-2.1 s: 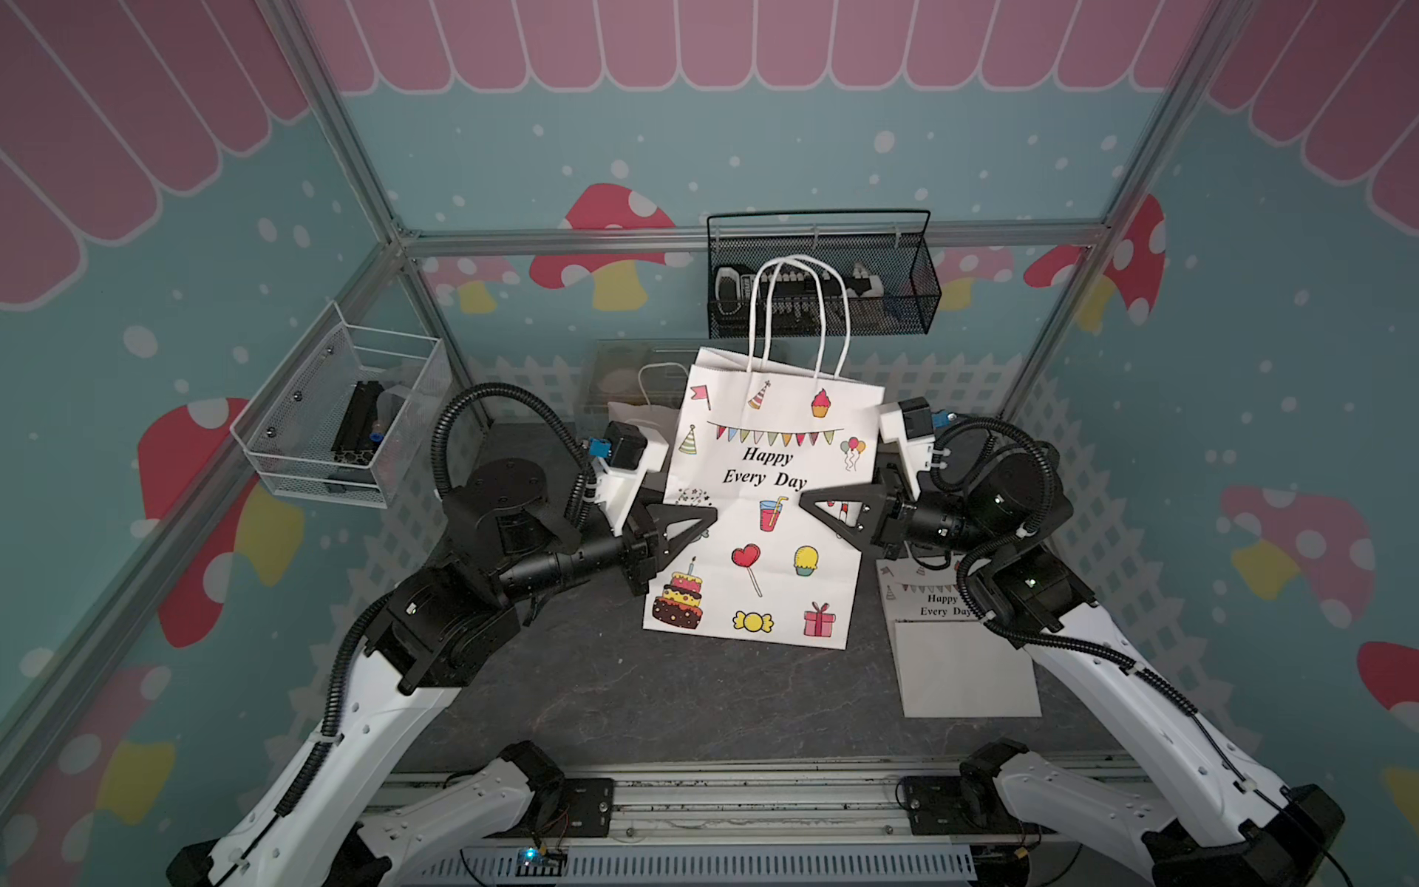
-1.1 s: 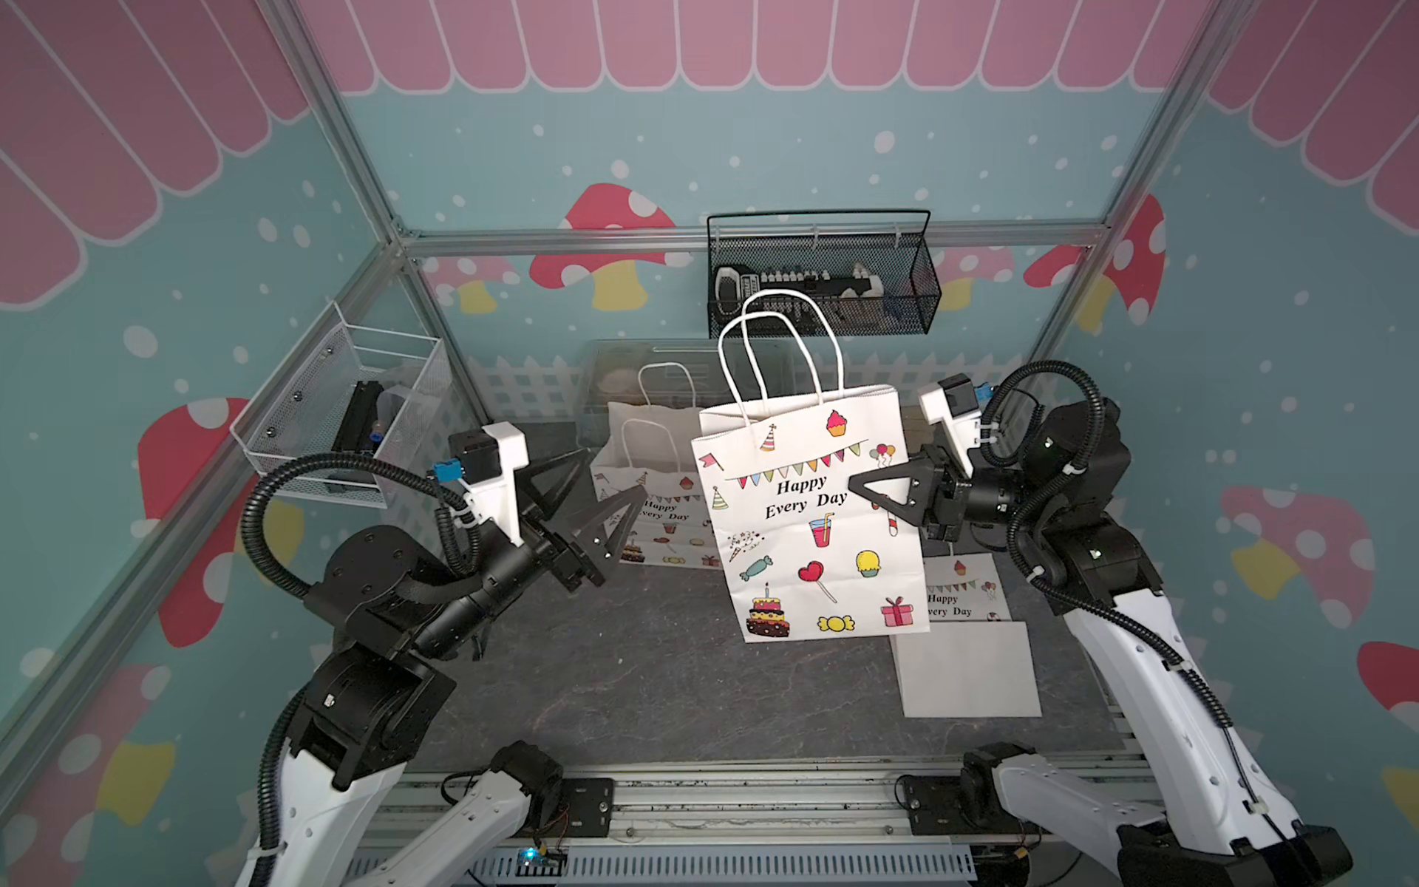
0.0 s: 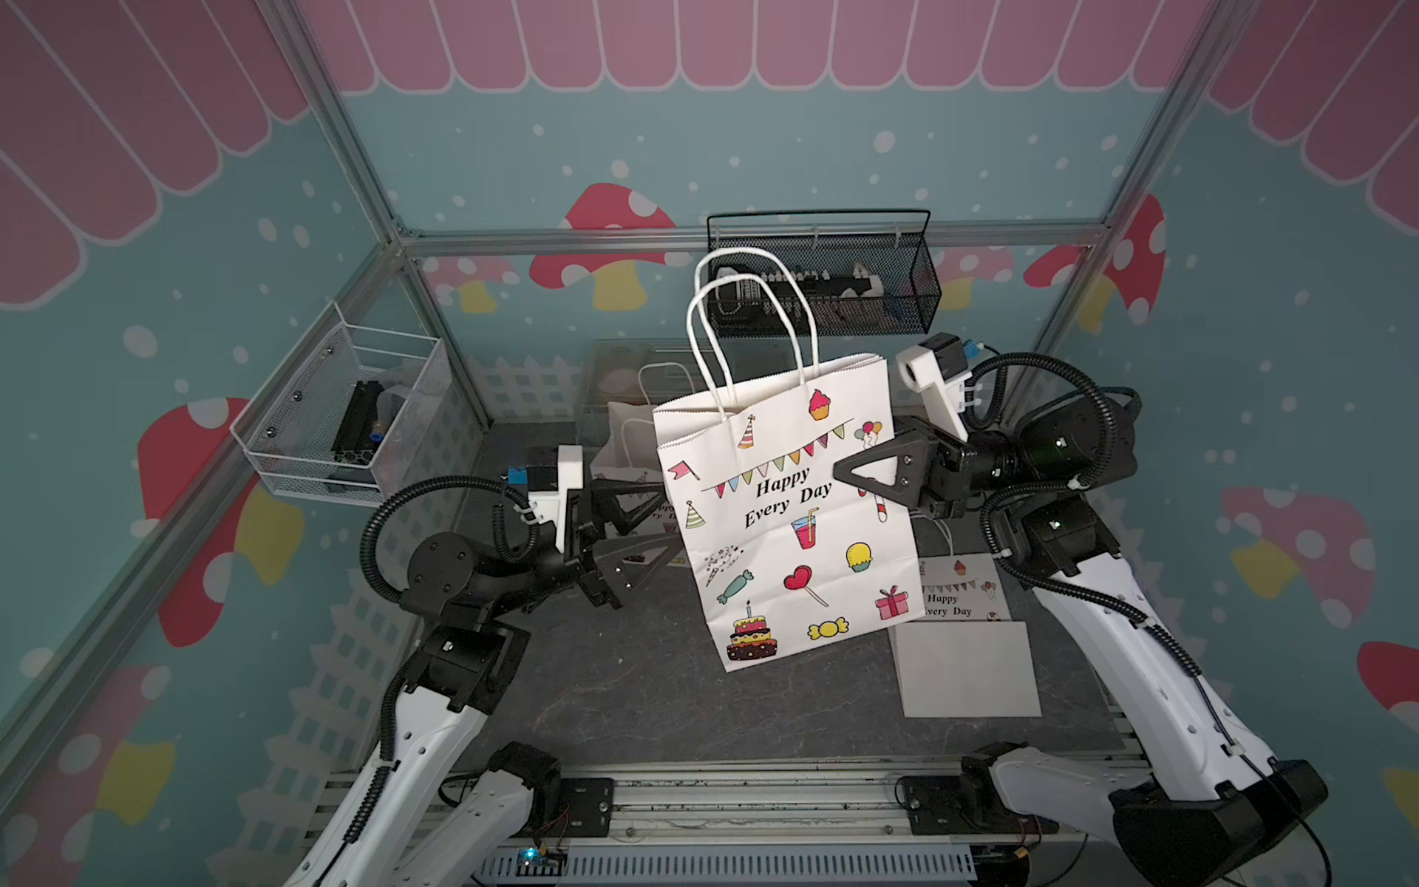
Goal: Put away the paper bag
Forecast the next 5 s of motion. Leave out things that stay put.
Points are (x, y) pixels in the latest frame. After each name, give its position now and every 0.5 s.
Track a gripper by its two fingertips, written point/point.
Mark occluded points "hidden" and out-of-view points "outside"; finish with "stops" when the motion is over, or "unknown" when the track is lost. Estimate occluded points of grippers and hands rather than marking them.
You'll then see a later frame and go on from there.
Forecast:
white printed paper bag: (789, 501) (779, 507) (772, 513) (773, 520) (779, 533) (771, 532) (767, 531) stops
robot's left gripper: (671, 490)/(683, 538) (696, 510)/(698, 523) (698, 503)/(699, 505) (695, 502)/(699, 510) (668, 488)/(671, 544) (673, 494)/(671, 543) (686, 493)/(689, 508) (701, 495)/(702, 496) (691, 489)/(692, 491) stops
robot's right gripper: (837, 470)/(835, 468) (815, 477)/(813, 475) (845, 480)/(827, 449) (832, 460)/(832, 458) (839, 470)/(838, 468) (835, 479)/(834, 476) (822, 481)/(822, 479) (829, 479)/(830, 477) (851, 472)/(855, 452) (830, 477)/(842, 428) (830, 462)/(827, 434)

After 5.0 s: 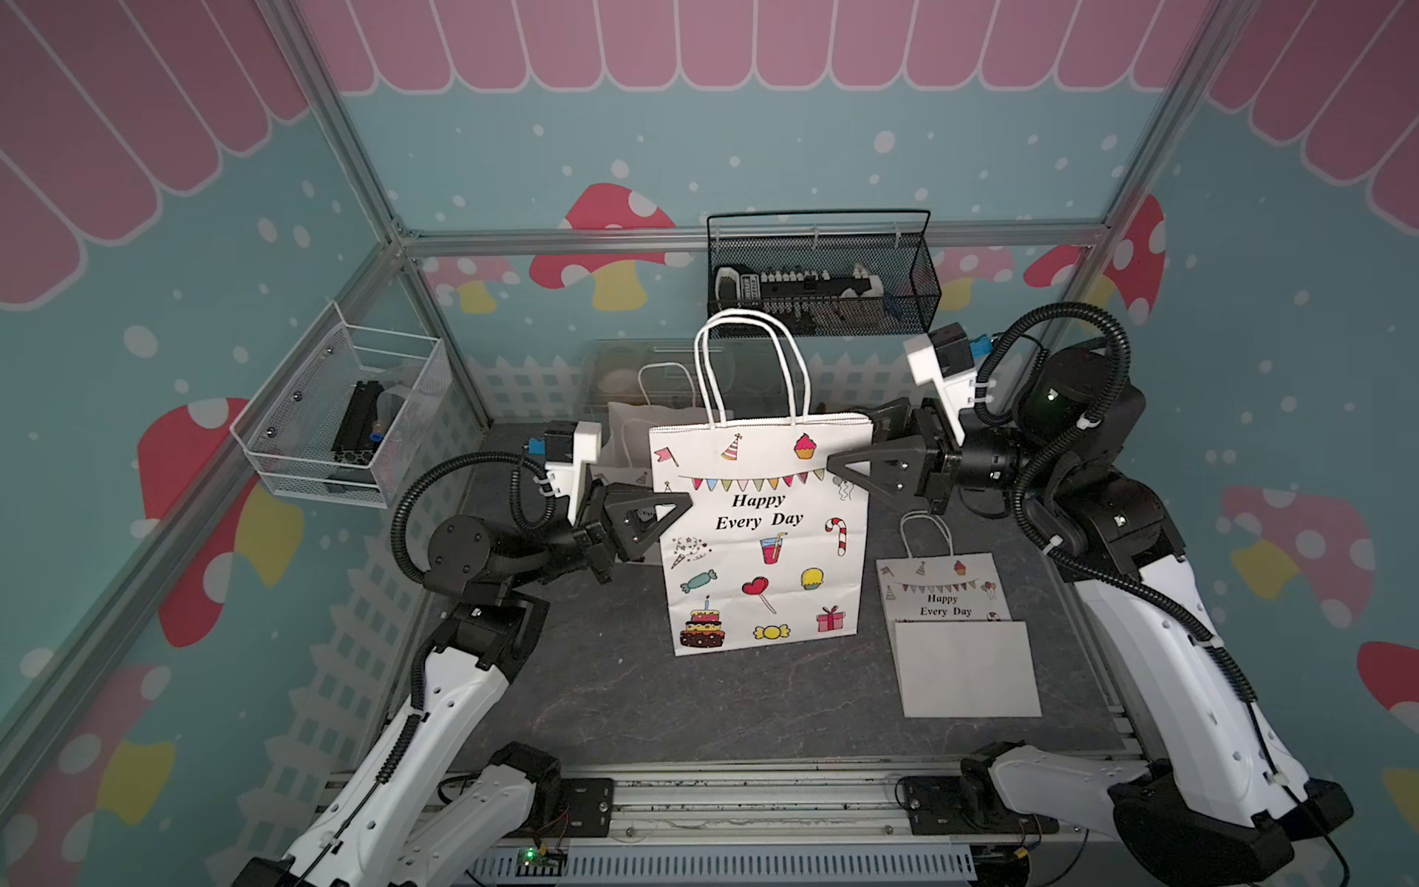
white printed paper bag: (763, 523) (760, 523) (765, 524) (772, 522) (772, 512) stops
robot's left gripper: (689, 499)/(689, 500) (685, 494)/(685, 495) (691, 490)/(694, 514) (705, 520)/(705, 521) (701, 511)/(701, 512) (699, 508)/(699, 512) (705, 506)/(707, 533) (708, 527)/(708, 528) (704, 528)/(705, 530) (696, 526)/(696, 527) (694, 507)/(693, 508)
robot's right gripper: (830, 462)/(827, 434) (824, 473)/(824, 465) (836, 475)/(836, 472) (840, 469)/(840, 466) (839, 531)/(837, 495) (837, 515)/(837, 512) (846, 502)/(846, 499) (846, 499)/(846, 497) (855, 522)/(868, 469) (855, 514)/(867, 470) (847, 513)/(836, 477)

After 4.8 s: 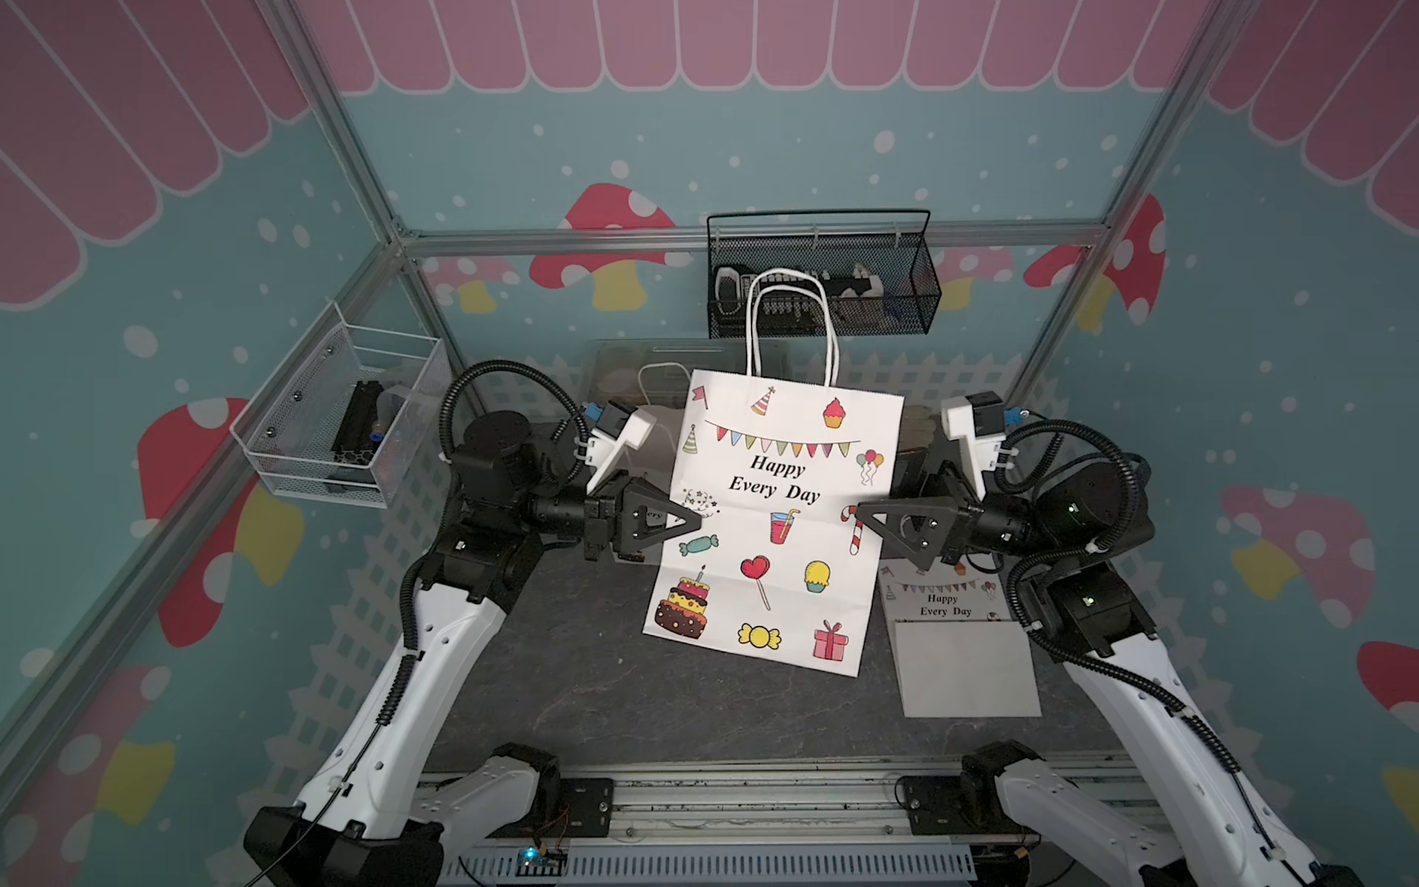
white printed paper bag: (774, 512) (763, 486) (767, 477) (766, 478) (760, 488) (759, 496) (757, 504) (758, 518) (760, 534) (763, 561) (766, 573)
robot's left gripper: (698, 522)/(698, 523) (690, 500)/(690, 500) (687, 492)/(687, 498) (685, 514)/(683, 540) (704, 533)/(704, 546) (705, 551)/(705, 552) (700, 548)/(702, 555) (688, 506)/(694, 519) (671, 486)/(683, 506) (689, 493)/(690, 517) (690, 521)/(690, 523)
robot's right gripper: (859, 508)/(851, 466) (827, 528)/(820, 503) (815, 525)/(815, 523) (819, 531)/(819, 528) (815, 536)/(814, 534) (824, 545)/(821, 530) (830, 500)/(829, 496) (830, 521)/(830, 518) (830, 530)/(830, 528) (831, 549)/(830, 546) (837, 553)/(836, 549)

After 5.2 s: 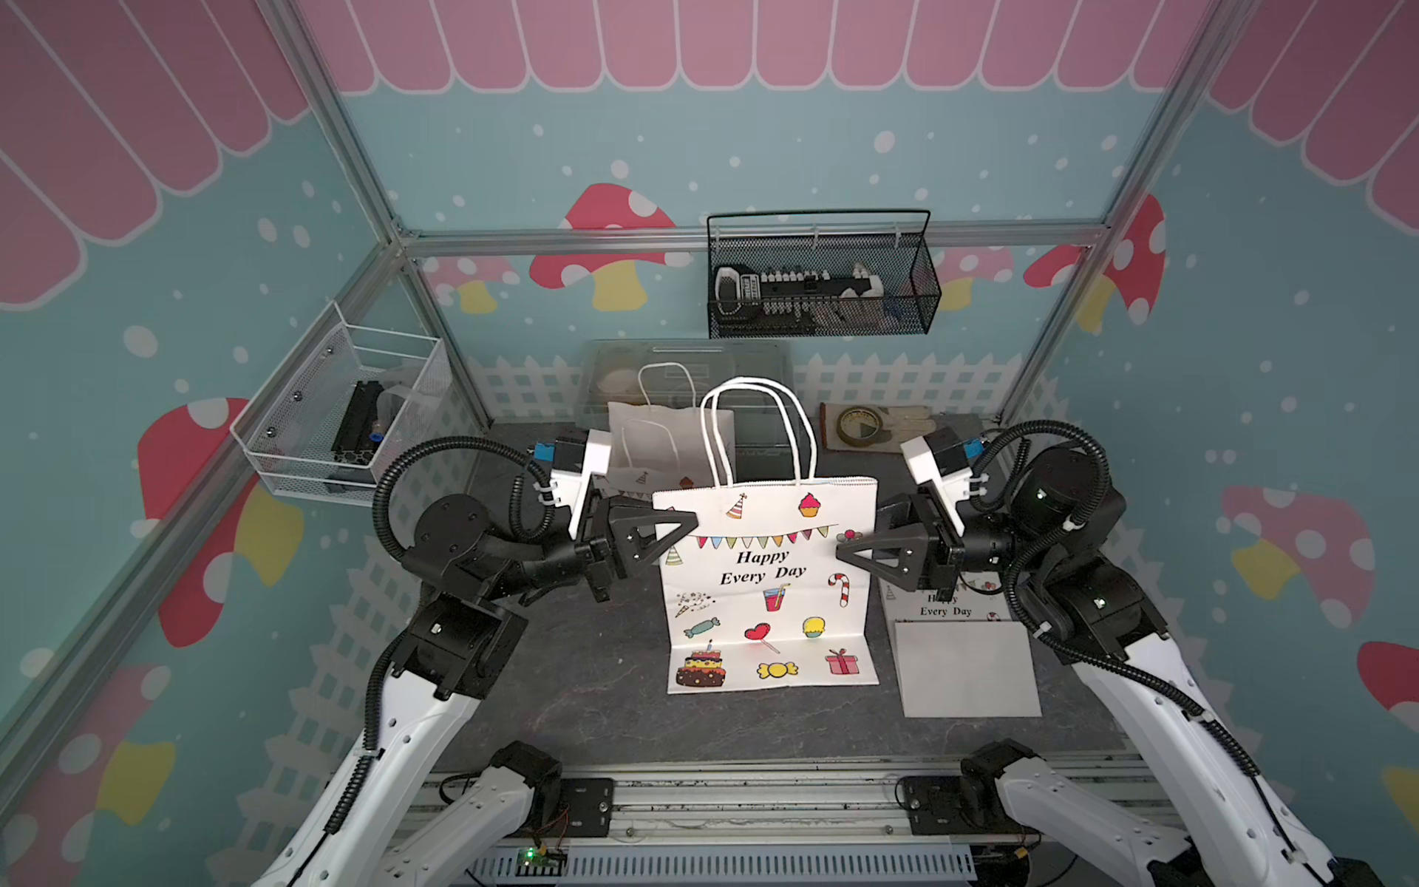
robot's left gripper: (695, 518)/(695, 520) (694, 519)/(694, 520) (689, 513)/(693, 523) (692, 521)/(700, 540) (702, 528)/(702, 529) (703, 520)/(704, 521) (699, 516)/(700, 517) (698, 516)/(699, 517) (700, 544)/(706, 557) (699, 554)/(699, 554) (697, 546)/(697, 547)
robot's right gripper: (839, 551)/(834, 530) (836, 515)/(834, 507) (837, 509)/(836, 506) (840, 512)/(839, 509) (841, 523)/(838, 509) (839, 525)/(839, 486) (836, 509)/(837, 496) (835, 505)/(835, 502) (837, 501)/(837, 498) (839, 519)/(838, 501) (835, 536)/(835, 533)

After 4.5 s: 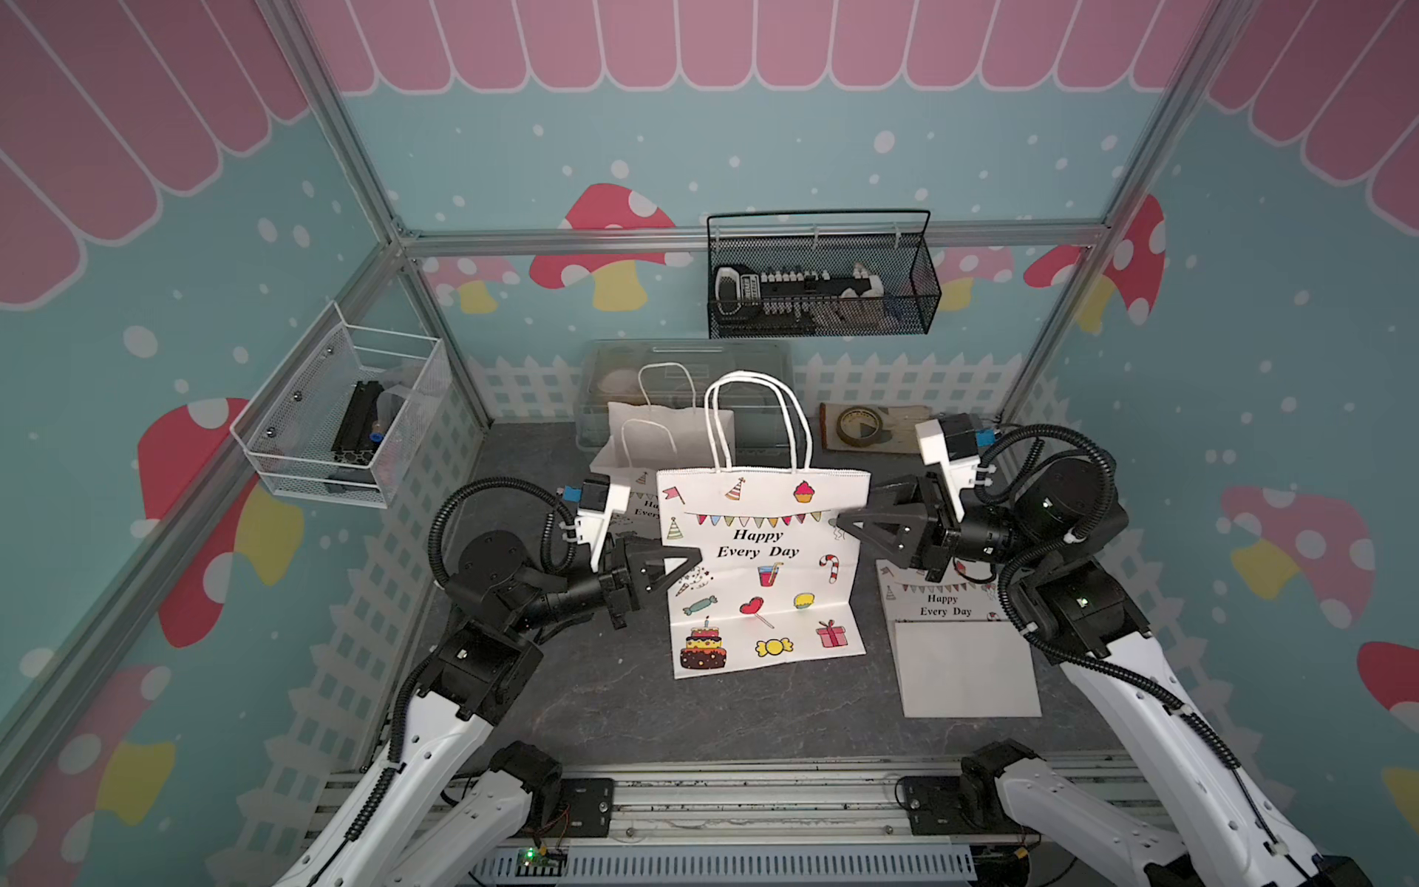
white printed paper bag: (763, 559) (763, 551) (763, 544) (765, 534) (758, 526) (762, 527) (762, 526) (761, 523) (763, 523) (761, 527) (763, 512)
robot's left gripper: (699, 554)/(699, 554) (697, 546)/(697, 547) (701, 554)/(704, 567) (701, 570)/(701, 570) (696, 565)/(696, 566) (701, 573)/(701, 582) (701, 590)/(701, 592) (701, 586)/(701, 587) (701, 584)/(701, 585) (693, 596)/(683, 654) (691, 600)/(682, 662)
robot's right gripper: (839, 519)/(838, 501) (835, 536)/(835, 533) (837, 531)/(836, 529) (836, 533)/(835, 526) (837, 559)/(836, 553) (840, 559)/(840, 556) (841, 560)/(841, 557) (853, 603)/(845, 569) (847, 586)/(846, 582) stops

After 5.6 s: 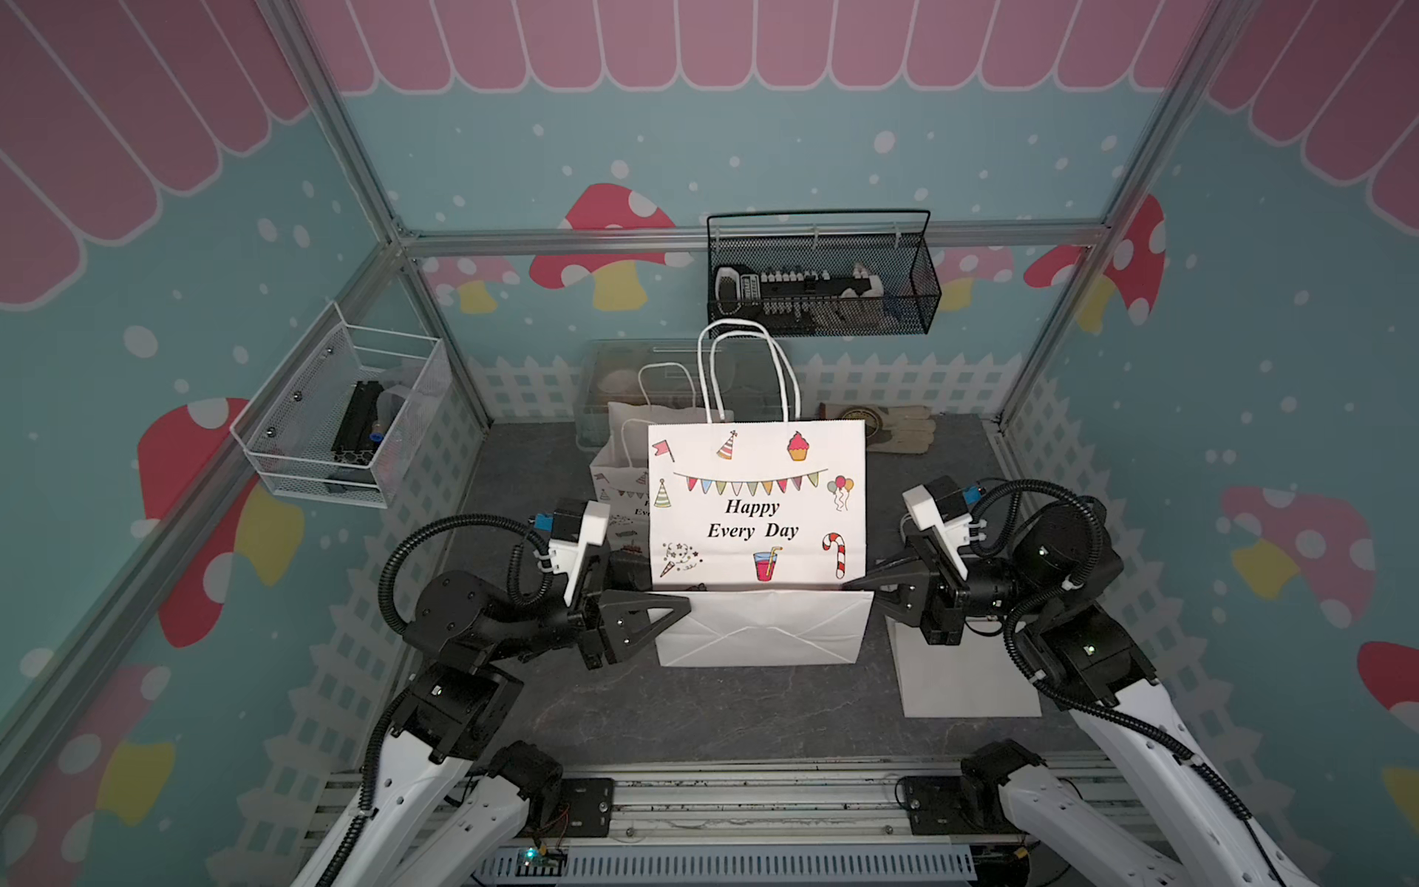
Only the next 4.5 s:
white printed paper bag: (758, 532) (758, 548) (766, 568) (757, 552) (758, 545) (749, 542) (747, 539) (747, 540) (742, 531) (736, 521)
robot's left gripper: (689, 574)/(689, 603) (695, 582)/(695, 590) (696, 589)/(696, 590) (694, 577)/(694, 579) (694, 568)/(694, 569) (685, 563)/(686, 564) (688, 568)/(693, 583) (702, 583)/(706, 596) (696, 584)/(697, 585) (696, 575)/(698, 579)
robot's right gripper: (845, 590)/(844, 587) (849, 599)/(845, 589) (876, 615)/(861, 553) (848, 598)/(840, 549) (827, 577)/(823, 555) (806, 564)/(807, 559) (807, 560)/(807, 558) (812, 565)/(812, 562) (815, 596)/(812, 569) (812, 592)/(812, 589)

